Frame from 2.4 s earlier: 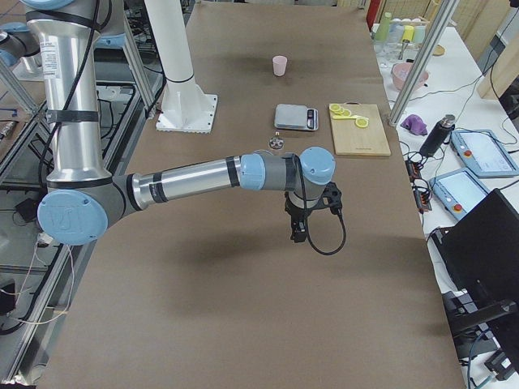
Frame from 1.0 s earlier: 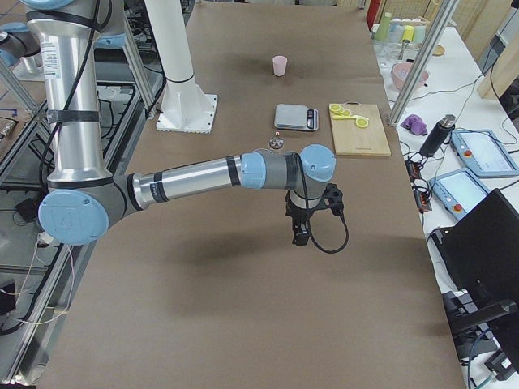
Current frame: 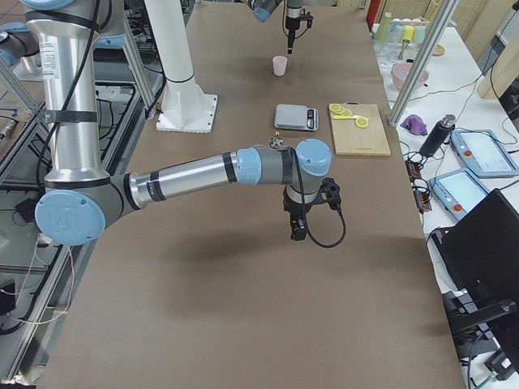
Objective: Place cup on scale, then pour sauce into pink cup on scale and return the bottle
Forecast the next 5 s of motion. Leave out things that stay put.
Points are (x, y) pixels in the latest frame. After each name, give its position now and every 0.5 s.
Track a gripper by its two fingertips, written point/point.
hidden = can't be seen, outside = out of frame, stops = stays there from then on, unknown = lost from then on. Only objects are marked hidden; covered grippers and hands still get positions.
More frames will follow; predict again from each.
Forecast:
pink cup: (279, 66) (279, 66) (280, 68) (284, 78) (287, 88) (290, 96) hidden hidden hidden (293, 106) (293, 106)
robot's left gripper: (289, 49)/(287, 57) (283, 55)/(281, 62) (279, 59)/(278, 63) (280, 65)/(280, 65) (286, 74)/(286, 74) (290, 95)/(290, 95) (292, 101)/(292, 101) (292, 96)/(292, 103) (293, 72)/(294, 80) (296, 61)/(297, 69) (297, 57)/(298, 65)
robot's right gripper: (287, 211)/(294, 237) (286, 210)/(293, 236) (286, 209)/(292, 235) (284, 206)/(291, 232) (279, 198)/(286, 223) (272, 181)/(281, 205) (271, 162)/(282, 183) (271, 148)/(281, 169) (268, 130)/(278, 148) (267, 140)/(280, 157) (276, 155)/(288, 170)

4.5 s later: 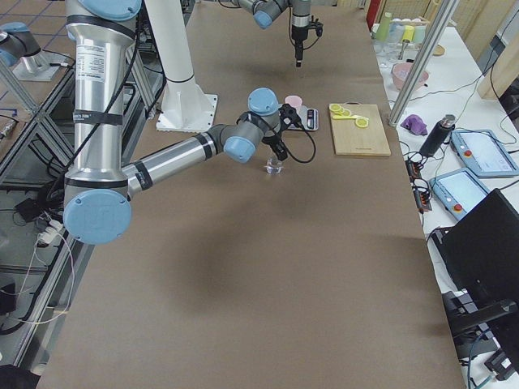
clear glass sauce bottle with metal spout: (275, 156) (275, 156) (275, 156) (275, 156) (275, 156) (275, 156) (275, 156) (280, 155) (286, 153) (293, 129) (293, 114)
robot's left gripper: (296, 60)/(297, 69) (297, 57)/(298, 65) (297, 56)/(298, 64) (297, 55)/(299, 64) (297, 55)/(299, 64) (297, 55)/(299, 63) (297, 54)/(299, 63) (297, 54)/(299, 63) (297, 53)/(299, 62) (300, 49)/(302, 58) (301, 48)/(302, 57)
robot's right gripper: (268, 141)/(280, 158) (277, 156)/(289, 171) (281, 149)/(295, 164) (270, 156)/(287, 168) (264, 152)/(279, 163) (268, 152)/(283, 162) (273, 152)/(287, 162) (276, 152)/(287, 160) (284, 150)/(294, 159) (295, 129)/(304, 136) (292, 119)/(300, 123)

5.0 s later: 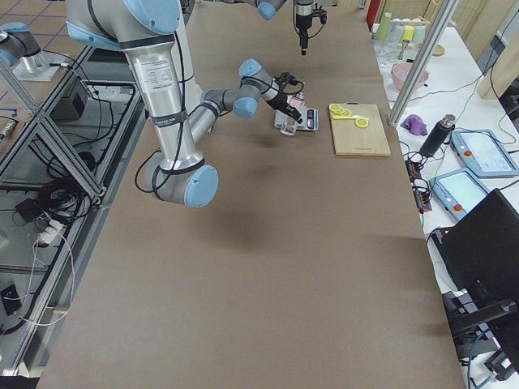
robot's right gripper: (293, 119)/(301, 123) (286, 126)/(295, 127) (282, 126)/(293, 125) (285, 125)/(296, 123) (288, 123)/(298, 121) (287, 125)/(297, 122) (288, 124)/(300, 120) (290, 123)/(302, 119) (292, 124)/(304, 118) (295, 122)/(308, 116) (299, 120)/(312, 113)

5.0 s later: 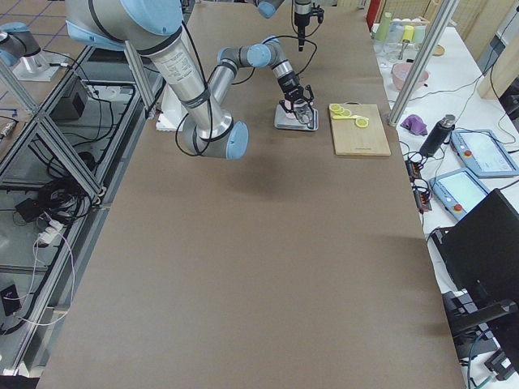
clear glass sauce bottle with metal spout: (302, 111) (300, 114) (297, 117) (296, 118) (296, 117) (300, 150) (302, 191) (303, 195) (303, 199) (301, 203) (299, 207)
robot's right gripper: (299, 120)/(312, 114) (299, 119)/(312, 112) (295, 122)/(307, 118) (293, 121)/(304, 120) (294, 121)/(305, 124) (298, 149)/(309, 157) (301, 187)/(312, 196) (298, 195)/(309, 207) (302, 191)/(314, 201) (300, 195)/(312, 206) (297, 201)/(308, 212)

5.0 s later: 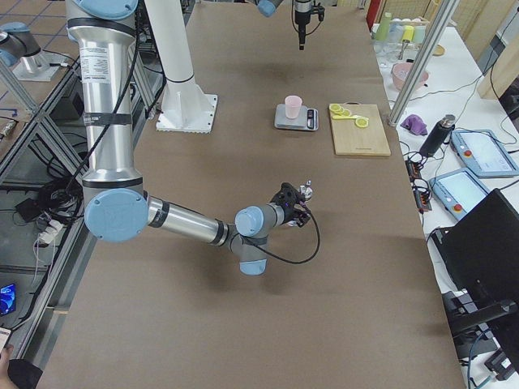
clear glass sauce bottle with metal spout: (299, 207) (297, 209) (295, 211) (291, 214) stops
robot's left gripper: (300, 42)/(300, 51) (300, 42)/(300, 51) (300, 42)/(300, 51) (300, 42)/(300, 51) (300, 42)/(300, 51) (300, 41)/(300, 51) (301, 40)/(301, 49) (306, 29)/(305, 39) (309, 12)/(306, 22) (299, 3)/(298, 12) outside/(294, 5)
robot's right gripper: (297, 201)/(308, 212) (294, 205)/(306, 216) (293, 205)/(305, 216) (285, 205)/(301, 220) (271, 216)/(287, 233) (272, 237)/(286, 261) (301, 252)/(305, 281) (326, 271)/(330, 300) (325, 268)/(332, 296) (307, 249)/(314, 278) (299, 250)/(308, 278)

